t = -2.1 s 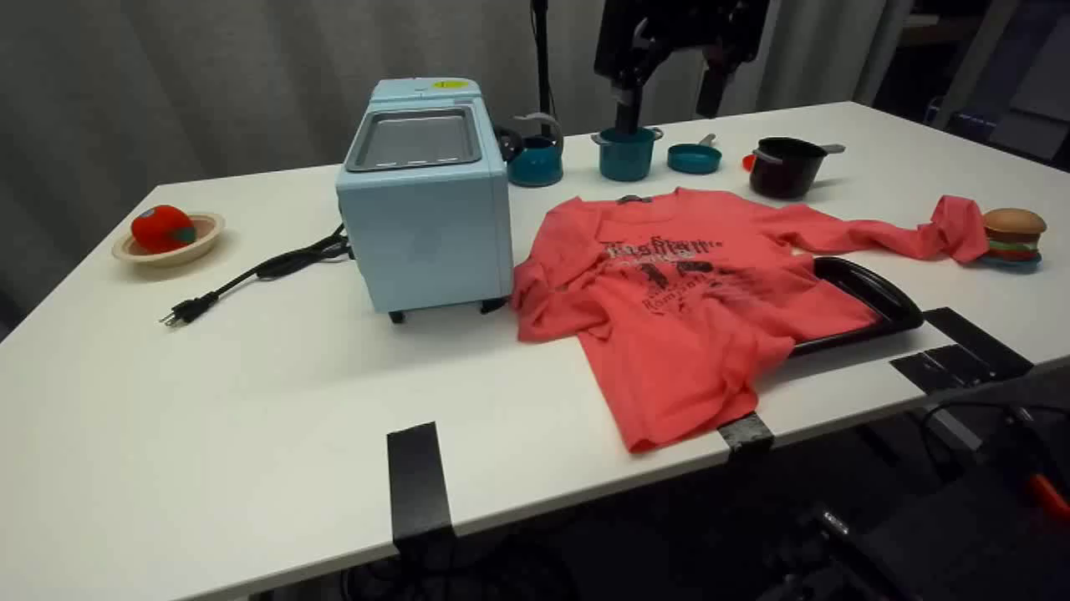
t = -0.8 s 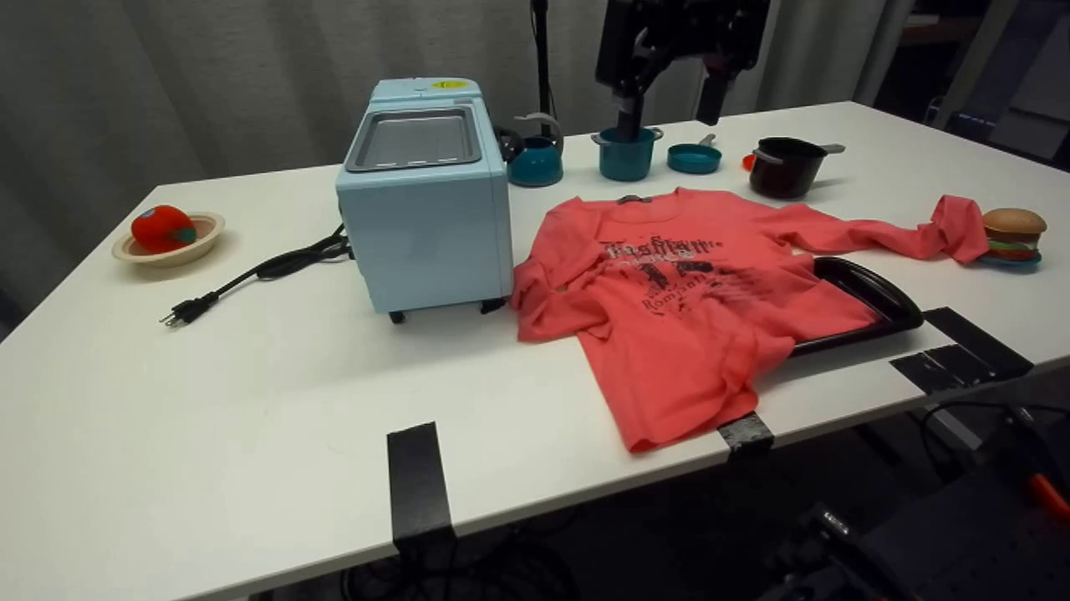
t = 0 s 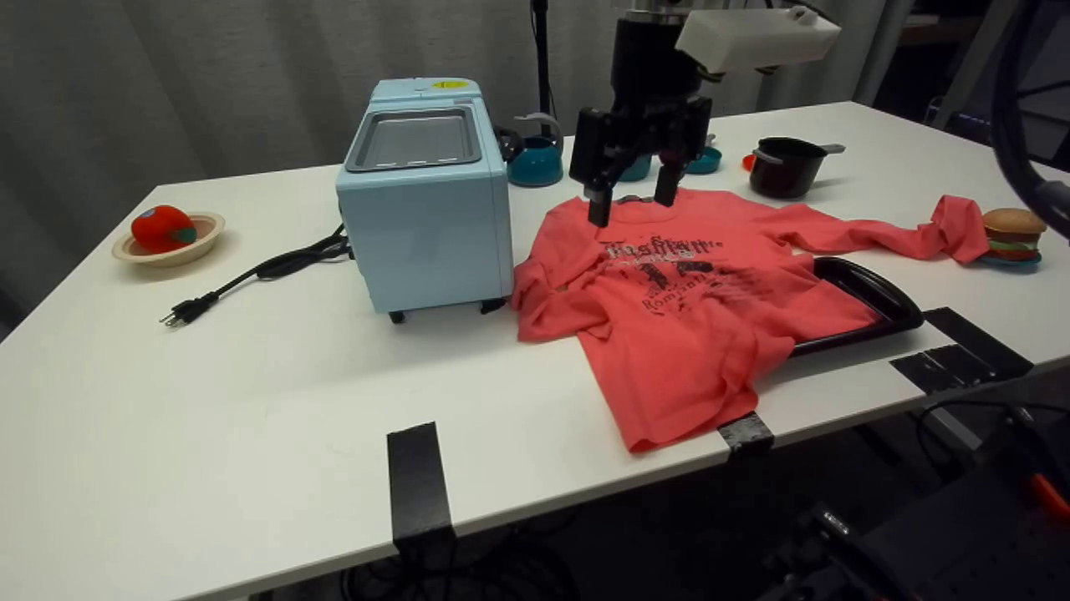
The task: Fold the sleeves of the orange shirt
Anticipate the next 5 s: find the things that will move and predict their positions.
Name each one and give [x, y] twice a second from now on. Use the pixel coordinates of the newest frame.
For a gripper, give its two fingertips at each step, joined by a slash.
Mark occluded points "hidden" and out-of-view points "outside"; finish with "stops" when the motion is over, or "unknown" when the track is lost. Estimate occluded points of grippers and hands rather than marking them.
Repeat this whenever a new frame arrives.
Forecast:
gripper: [661, 204]/[601, 224] [633, 248]/[578, 271] [613, 270]/[563, 294] [610, 260]/[566, 281] [616, 241]/[574, 260] [616, 242]/[573, 260] [597, 265]/[556, 287] [573, 359]/[536, 394] [547, 399]/[531, 416] [560, 363]/[560, 363] [598, 275]/[598, 275]

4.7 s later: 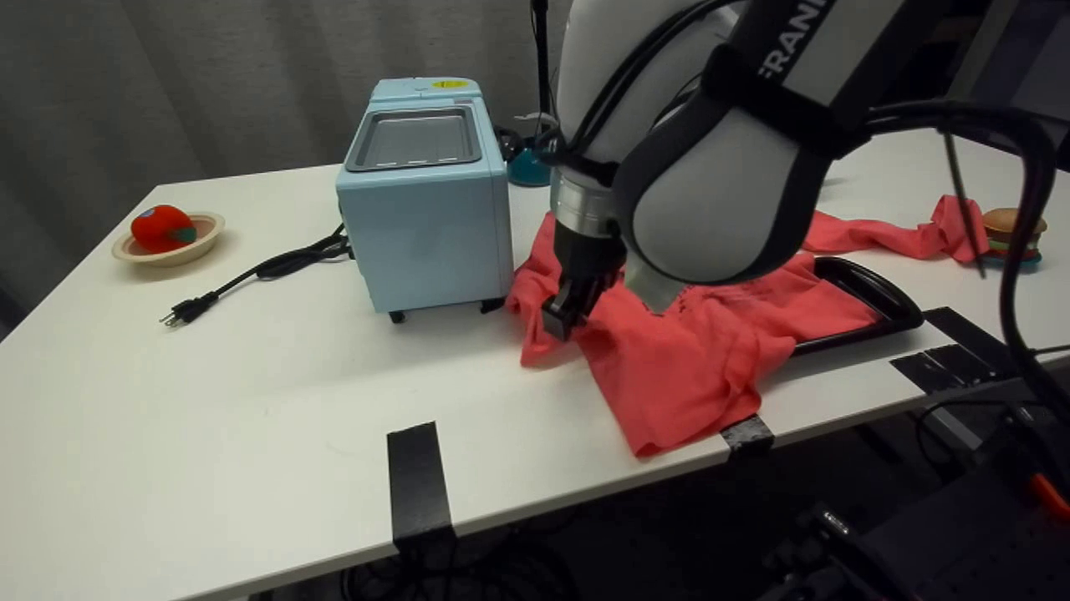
gripper: [573, 330]/[573, 330] [611, 249]/[611, 249] [659, 171]/[659, 171] [725, 142]/[725, 142] [766, 129]/[752, 136] [786, 125]/[737, 150] [798, 111]/[736, 141] [799, 111]/[737, 141] [813, 127]/[751, 150] [838, 145]/[778, 159] [866, 134]/[804, 147]

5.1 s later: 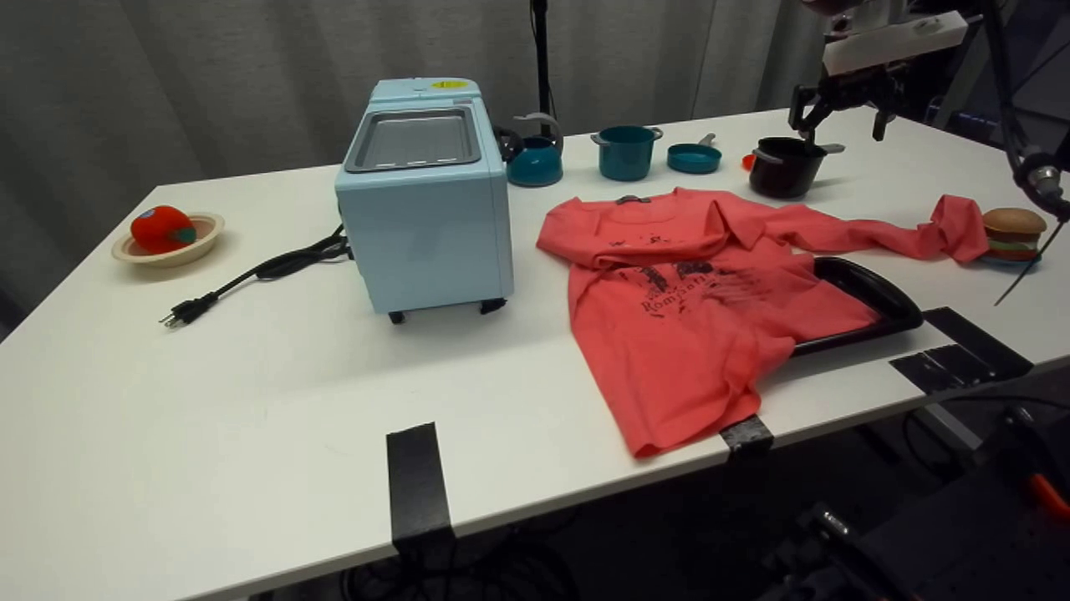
orange long-sleeved shirt: [712, 292] [712, 292] [712, 292] [712, 292] [712, 292] [709, 290] [705, 289] [701, 286] [693, 281] [688, 280] [687, 293]
gripper: [876, 138]/[813, 151] [901, 165]/[836, 177] [934, 194]/[865, 208] [971, 208]/[901, 225] [958, 217]/[915, 228] [930, 217]/[927, 217] [888, 183]/[887, 184] [813, 128]/[812, 128] [737, 72]/[736, 72] [659, 53]/[658, 53] [645, 71]/[616, 62]

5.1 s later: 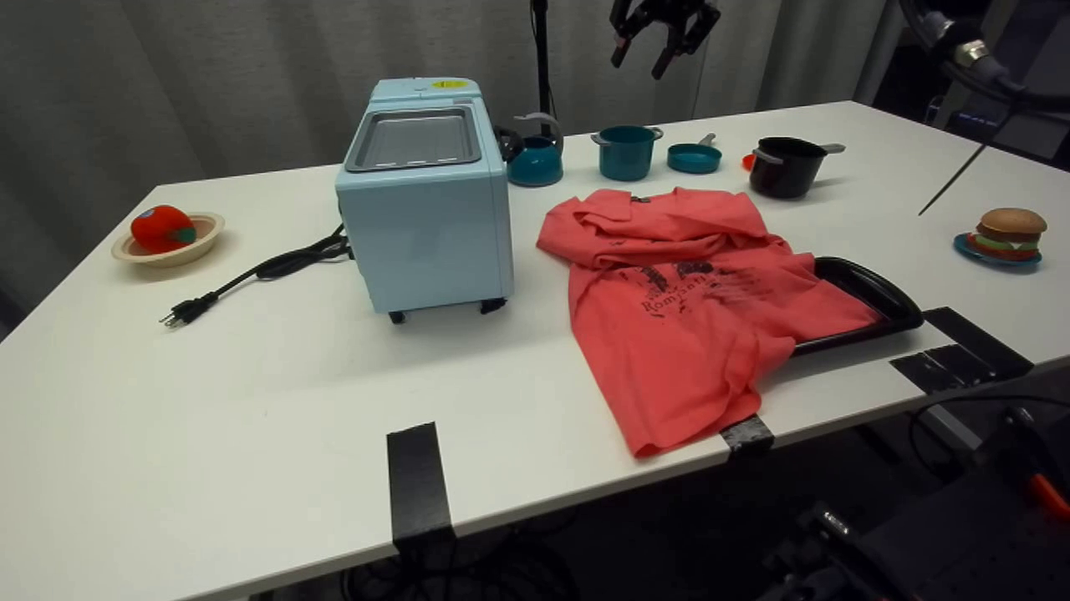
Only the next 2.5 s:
gripper: [655, 77]/[618, 67] [711, 86]/[661, 75] [776, 64]/[722, 58] [828, 25]/[768, 18] [848, 10]/[786, 2] [850, 11]/[788, 3]

